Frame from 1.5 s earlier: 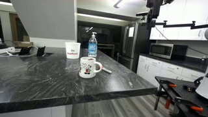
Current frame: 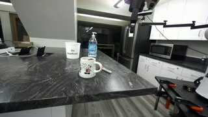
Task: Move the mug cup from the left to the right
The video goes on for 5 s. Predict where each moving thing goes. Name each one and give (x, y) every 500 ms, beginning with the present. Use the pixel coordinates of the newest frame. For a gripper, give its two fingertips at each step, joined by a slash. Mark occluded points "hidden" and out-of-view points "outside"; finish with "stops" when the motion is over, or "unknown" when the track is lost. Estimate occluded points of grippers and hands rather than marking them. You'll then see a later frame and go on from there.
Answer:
white cartoon mug: (89, 68) (89, 68) (89, 68) (89, 68) (89, 68) (90, 63) (91, 53) (92, 55) (91, 59) stops
gripper: (131, 33)/(132, 31) (110, 43)/(107, 42) (99, 53)/(95, 54) (96, 59)/(91, 61) (92, 59)/(91, 60) (92, 57)/(92, 57) (94, 46)/(93, 46) (94, 51)/(94, 51) (93, 54)/(93, 54) (94, 49)/(91, 49) (99, 34)/(92, 33)

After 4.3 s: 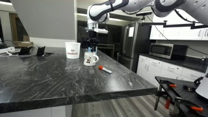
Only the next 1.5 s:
gripper: (94, 52)/(92, 52) (97, 39)/(91, 39) (103, 30)/(96, 28) (117, 34)/(112, 33)

